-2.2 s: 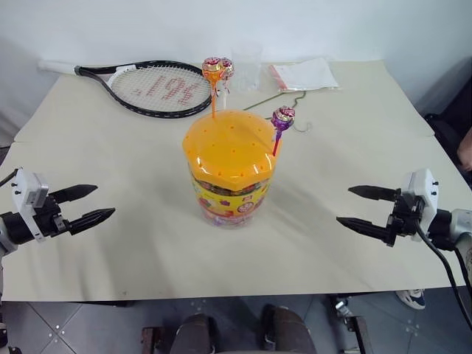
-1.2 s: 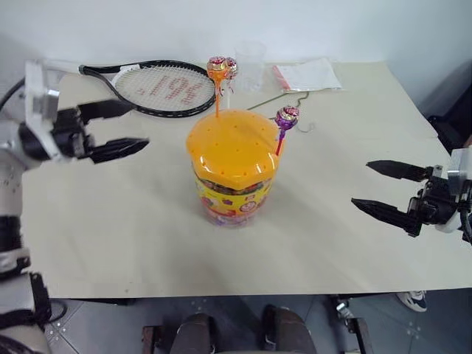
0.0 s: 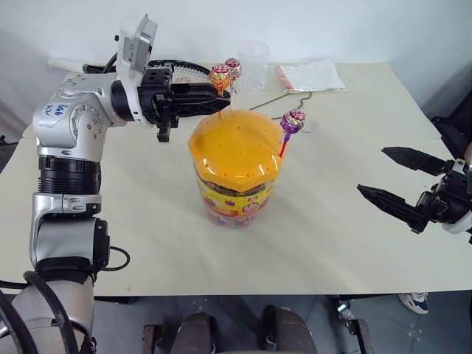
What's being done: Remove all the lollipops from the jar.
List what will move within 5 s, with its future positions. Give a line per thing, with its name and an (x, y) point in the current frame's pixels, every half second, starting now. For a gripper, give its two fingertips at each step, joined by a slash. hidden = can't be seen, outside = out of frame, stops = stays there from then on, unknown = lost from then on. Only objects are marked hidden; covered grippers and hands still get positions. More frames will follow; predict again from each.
orange lollipop: (220, 88) (187, 35) (131, 86) (96, 161) (91, 188) (97, 190) (100, 190) hidden hidden hidden hidden
pink and white lollipop: (232, 80) (221, 83) (221, 83) (223, 83) (222, 83) (222, 83) (225, 82) (224, 82) (223, 82) (219, 45) (166, 78)
left gripper: (229, 94)/(230, 101) (195, 35)/(196, 39) (137, 86)/(139, 88) (101, 162)/(102, 164) (95, 188)/(97, 192) (118, 156)/(129, 167) (159, 98)/(179, 117) (194, 87)/(207, 104) (229, 77)/(236, 91) (227, 44)/(228, 48) (173, 77)/(175, 80)
right gripper: (381, 150)/(357, 187) (384, 139)/(362, 180) (377, 135)/(357, 175) (366, 139)/(347, 177) (362, 142)/(343, 179) (367, 138)/(347, 176) (377, 132)/(355, 173) (390, 131)/(365, 173) (403, 130)/(375, 173) (403, 128)/(380, 175) (395, 129)/(379, 178)

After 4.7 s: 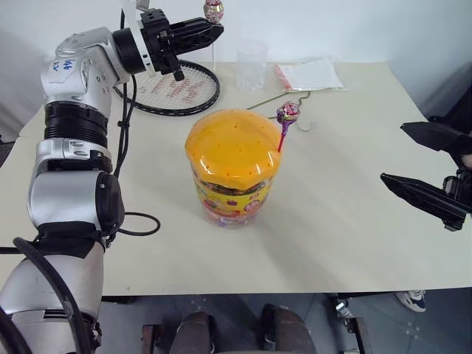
orange lollipop: hidden (96, 190) (98, 190) (98, 190) (98, 190) (95, 190) (91, 193) (90, 193) (90, 193) (85, 196) (83, 197)
pink and white lollipop: (214, 27) (135, 113) (119, 178) (112, 208) (110, 212) (108, 214) (105, 216) (104, 216) (104, 216) (99, 219) (97, 220)
purple lollipop: (286, 122) (286, 122) (288, 122) (288, 122) (288, 122) (285, 122) (281, 122) (280, 122) (302, 51) (362, 148) (360, 191)
left gripper: (222, 26)/(223, 29) (140, 111)/(142, 114) (125, 175)/(127, 178) (120, 201)/(123, 205) (120, 165)/(142, 175) (144, 108)/(160, 131) (145, 121)/(147, 157) (143, 131)/(142, 172) (143, 122)/(139, 167) (133, 132)/(134, 172) (135, 134)/(137, 173)
right gripper: (400, 127)/(381, 176) (391, 131)/(377, 179) (380, 136)/(370, 183) (376, 138)/(367, 184) (378, 137)/(368, 182) (348, 122)/(333, 167) (291, 111)/(278, 155) (274, 122)/(268, 132) (292, 52)/(288, 58) (358, 146)/(355, 150) (366, 185)/(358, 190)

